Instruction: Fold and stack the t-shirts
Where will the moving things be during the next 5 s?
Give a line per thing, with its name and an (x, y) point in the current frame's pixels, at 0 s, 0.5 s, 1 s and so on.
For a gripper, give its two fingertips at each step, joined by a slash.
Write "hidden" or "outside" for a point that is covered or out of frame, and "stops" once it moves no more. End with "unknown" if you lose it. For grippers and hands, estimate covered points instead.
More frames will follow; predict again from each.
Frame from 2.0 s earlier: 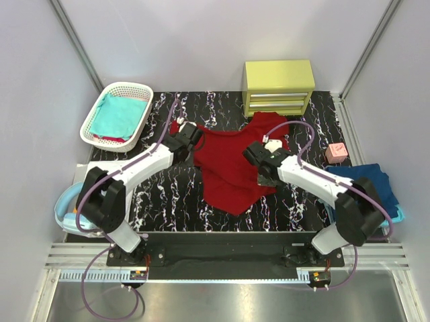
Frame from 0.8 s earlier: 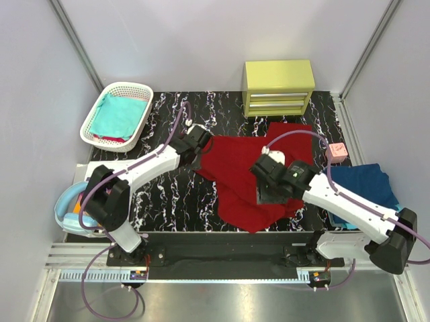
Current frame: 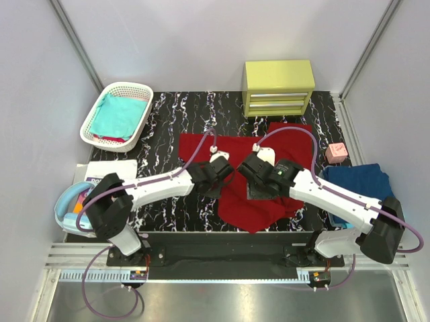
red t-shirt: (255, 172) (255, 172) (255, 172) (255, 172) (256, 170) (260, 164) (264, 160) stops
left gripper: (206, 196)/(219, 199) (219, 211)/(231, 214) (218, 212)/(230, 215) (218, 214)/(230, 218) (227, 204)/(232, 206) (234, 159)/(237, 160) (229, 128)/(237, 129) (217, 133)/(231, 135) (209, 147)/(222, 148) (196, 150)/(210, 151) (192, 153)/(206, 153)
right gripper: (248, 199)/(271, 199) (251, 200)/(274, 200) (251, 201)/(275, 201) (251, 201)/(275, 201) (255, 197)/(278, 198) (261, 196)/(282, 198) (264, 198)/(285, 201) (262, 200)/(283, 202) (259, 203)/(280, 204) (251, 209)/(272, 206) (254, 205)/(268, 203)

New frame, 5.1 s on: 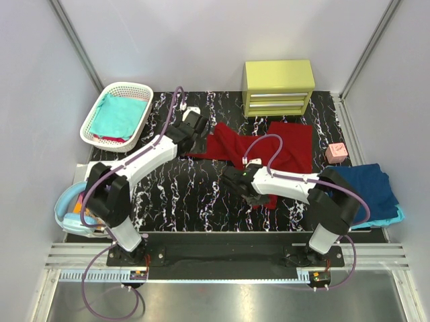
right gripper: (254, 205)/(267, 203) (264, 194)/(268, 193) (300, 174)/(304, 173) (315, 167)/(320, 165) (281, 160)/(300, 163) (244, 183)/(269, 183) (239, 190)/(262, 188) (236, 194)/(256, 191) (243, 191)/(255, 189) (252, 186)/(258, 186) (268, 171)/(272, 171)

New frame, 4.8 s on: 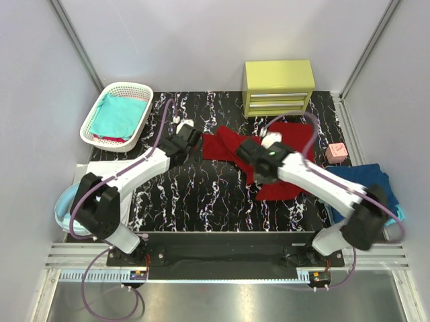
red t-shirt: (271, 158) (272, 153) (272, 154) (272, 153) (277, 153) (284, 164) (281, 169) (278, 169) (277, 169) stops
left gripper: (188, 160)/(202, 161) (190, 160)/(204, 160) (205, 157)/(219, 158) (226, 176)/(240, 178) (225, 182)/(239, 185) (245, 199)/(257, 203) (283, 212)/(296, 207) (298, 220)/(310, 212) (302, 227)/(313, 219) (306, 227)/(316, 220) (288, 202)/(291, 201)
right gripper: (259, 182)/(263, 182) (283, 151)/(287, 152) (290, 148)/(293, 149) (298, 139)/(301, 140) (320, 115)/(322, 118) (320, 115)/(322, 118) (302, 123)/(305, 126) (291, 124)/(294, 126) (284, 123)/(287, 125) (279, 121)/(282, 123) (283, 125)/(285, 127)

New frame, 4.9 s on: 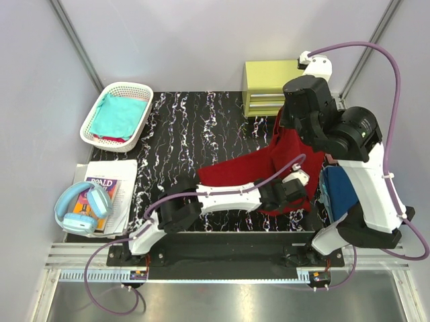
red t-shirt: (275, 168) (272, 162) (267, 157) (265, 154) (268, 155) (272, 159) (269, 161) (269, 160) (270, 157) (246, 155) (215, 146)
left gripper: (296, 208)/(299, 207) (269, 188)/(272, 186) (252, 187)/(255, 185) (248, 196)/(256, 195) (258, 200)/(268, 198) (275, 200)/(285, 196) (285, 218)/(296, 214) (289, 212)/(298, 208) (266, 198)/(271, 196) (214, 172)/(217, 170) (164, 133)/(166, 131)
right gripper: (282, 123)/(285, 125) (284, 127)/(287, 129) (285, 128)/(288, 130) (288, 123)/(291, 125) (297, 119)/(299, 121) (307, 118)/(310, 120) (306, 119)/(309, 121) (306, 119)/(309, 121) (305, 119)/(308, 121) (295, 118)/(297, 120) (285, 112)/(288, 114)

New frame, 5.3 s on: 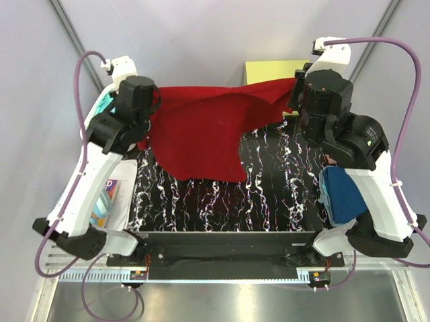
red t-shirt: (208, 127) (220, 123) (230, 114) (236, 123) (239, 137) (239, 143) (238, 130) (233, 117) (223, 144) (221, 158) (225, 167)
left gripper: (152, 111)/(155, 109) (164, 99)/(166, 98) (173, 96)/(176, 95) (171, 116)/(174, 114) (167, 135)/(170, 134) (179, 126)/(182, 125) (188, 99)/(191, 98) (182, 98)/(185, 97) (182, 140)/(185, 139) (178, 166)/(183, 166) (180, 179)/(189, 180)
right gripper: (290, 104)/(293, 106) (283, 92)/(285, 94) (275, 81)/(278, 83) (298, 89)/(300, 91) (320, 101)/(323, 103) (306, 99)/(309, 101) (279, 87)/(282, 89) (269, 87)/(271, 89) (256, 141)/(259, 143) (264, 160)/(270, 162) (264, 174)/(276, 175)

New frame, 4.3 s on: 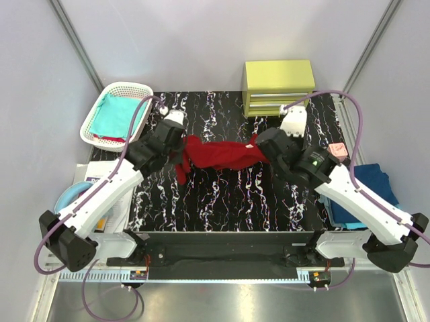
red t-shirt: (220, 155) (223, 164) (227, 174) (231, 183) stops
left gripper: (177, 162)/(181, 162) (179, 175)/(187, 175) (182, 187)/(193, 189) (185, 200)/(199, 203) (185, 186)/(200, 188) (185, 172)/(200, 172) (186, 160)/(201, 160) (190, 167)/(205, 168) (190, 170)/(206, 171) stops
right gripper: (264, 156)/(268, 158) (264, 169)/(274, 171) (264, 183)/(280, 185) (265, 197)/(287, 198) (261, 183)/(283, 184) (258, 168)/(278, 169) (254, 160)/(274, 161) (251, 191)/(272, 191) (250, 199)/(272, 199) (253, 201)/(274, 202) (255, 203)/(273, 203)

